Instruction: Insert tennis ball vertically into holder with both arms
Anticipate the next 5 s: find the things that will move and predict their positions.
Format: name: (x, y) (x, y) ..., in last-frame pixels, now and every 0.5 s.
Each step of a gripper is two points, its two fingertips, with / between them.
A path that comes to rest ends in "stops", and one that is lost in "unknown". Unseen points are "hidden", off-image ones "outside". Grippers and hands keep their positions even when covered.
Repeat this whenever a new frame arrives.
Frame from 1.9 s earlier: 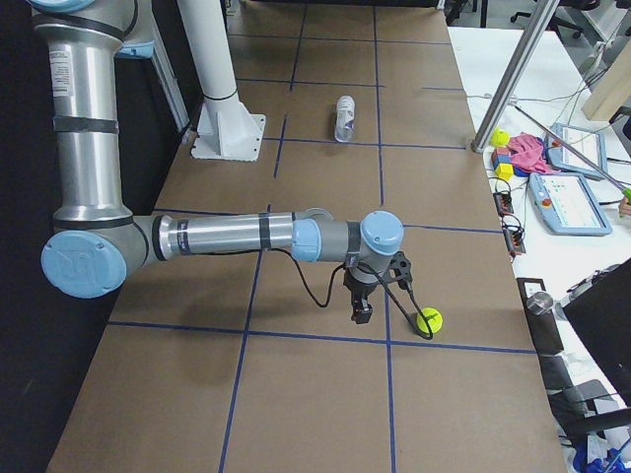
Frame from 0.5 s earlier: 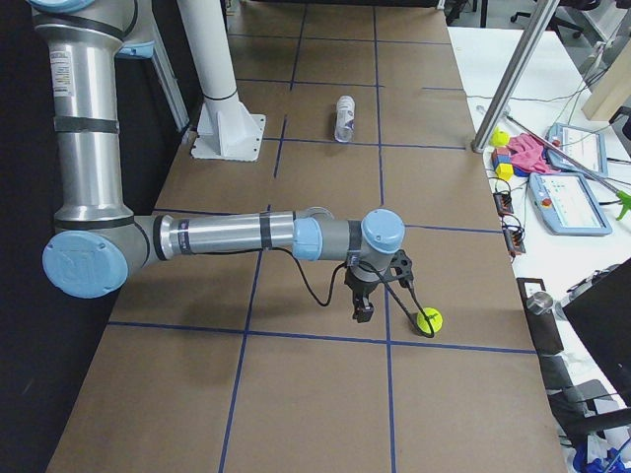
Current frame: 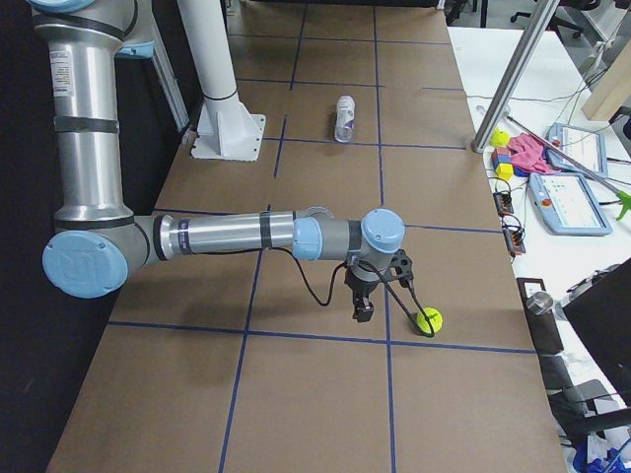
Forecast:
robot's left gripper: outside outside/(344, 3) (357, 8)/(348, 13) (368, 33)/(353, 36) (361, 67)/(343, 69) (354, 88)/(333, 92) (351, 101)/(330, 105) (358, 113)/(336, 117) (353, 121)/(332, 124) (352, 124)/(331, 127) (354, 127)/(333, 131)
robot's right gripper: (348, 284)/(356, 316) (348, 283)/(356, 314) (348, 279)/(357, 311) (349, 277)/(358, 309) (356, 273)/(366, 304) (362, 271)/(375, 301) (357, 277)/(371, 307) (356, 278)/(370, 307) stops

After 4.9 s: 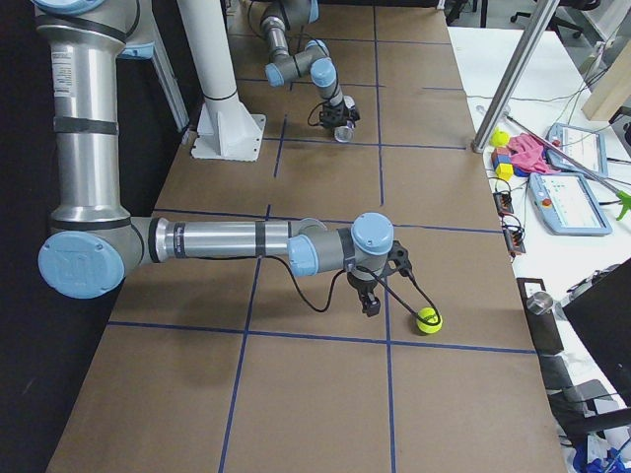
robot's left gripper: (354, 127)/(333, 130) (354, 129)/(333, 133) (353, 130)/(333, 134) (352, 132)/(335, 134) (353, 123)/(337, 128) (363, 109)/(346, 117) (364, 99)/(347, 105) (368, 103)/(351, 107) stops
robot's right gripper: (352, 280)/(366, 309) (351, 281)/(365, 311) (351, 282)/(364, 312) (350, 282)/(364, 312) (350, 282)/(364, 311) (351, 280)/(364, 309) (352, 268)/(365, 297) (360, 246)/(372, 275) (371, 223)/(383, 249) (371, 215)/(381, 239) (368, 215)/(377, 238)

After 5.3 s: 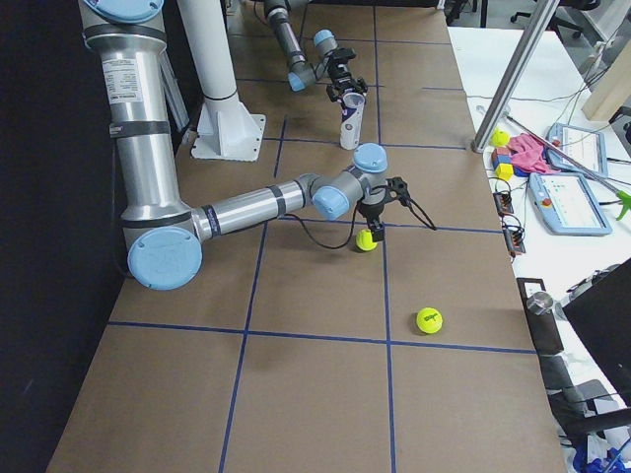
yellow tennis ball: (367, 239) (367, 239) (367, 229) (370, 193) (372, 158) (371, 122) (363, 84) (359, 82) (356, 90) (351, 123) (349, 139)
robot's right gripper: (366, 218)/(376, 240) (364, 222)/(373, 244) (363, 229)/(373, 250) (366, 238)/(373, 252) (369, 194)/(373, 209) (375, 111)/(375, 127) (366, 76)/(365, 92) (364, 78)/(363, 94) (361, 79)/(359, 96) (358, 81)/(357, 101) (363, 78)/(362, 101)

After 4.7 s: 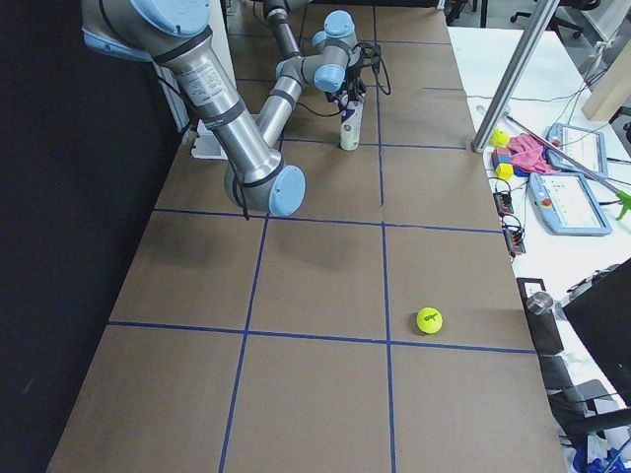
yellow tennis ball: (429, 320) (429, 320) (429, 320) (429, 320) (429, 320) (429, 320) (429, 320) (429, 320) (429, 320) (433, 293) (434, 234)
robot's right gripper: (358, 78)/(357, 100) (373, 92)/(372, 116) (404, 158)/(409, 180) (440, 239)/(445, 264) (433, 290)/(439, 317) (427, 304)/(433, 330) (424, 304)/(431, 330) (422, 308)/(430, 332) (425, 307)/(433, 330) (429, 304)/(436, 320) (434, 216)/(439, 232)

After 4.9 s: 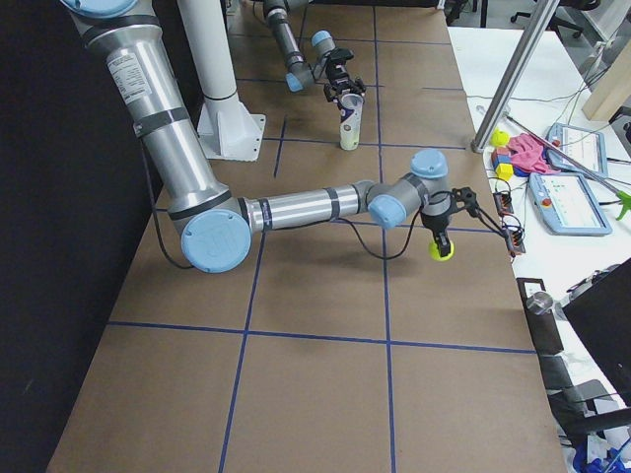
yellow tennis ball: (441, 248) (397, 161) (364, 99) (359, 99) (353, 99) hidden hidden hidden (350, 126) stops
robot's left gripper: (363, 104)/(343, 109) (363, 104)/(343, 109) (363, 104)/(343, 109) (363, 105)/(343, 109) (363, 105)/(343, 110) (363, 105)/(343, 110) (364, 104)/(343, 110) (362, 94)/(341, 99) (370, 75)/(350, 77) (400, 54)/(386, 59) (412, 26)/(404, 35)
robot's right gripper: (436, 234)/(442, 250) (395, 130)/(393, 146) (366, 85)/(359, 101) (364, 76)/(354, 90) (363, 80)/(352, 93) (365, 80)/(349, 99) (384, 105)/(370, 125) (408, 160)/(397, 183) (427, 222)/(423, 250) (431, 281)/(435, 314) (425, 316)/(433, 353)

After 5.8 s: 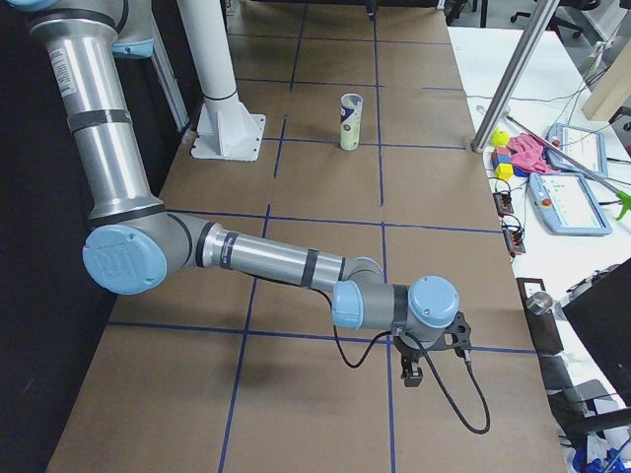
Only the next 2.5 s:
robot's left gripper: (375, 12)/(371, 21) (359, 12)/(359, 18) (358, 1)/(358, 4) outside/(354, 3) outside/(346, 2) outside/(344, 2)
robot's right gripper: (399, 338)/(405, 376) (376, 355)/(380, 394) (365, 350)/(370, 388) (358, 327)/(359, 363) (346, 307)/(346, 342) (343, 308)/(345, 342)

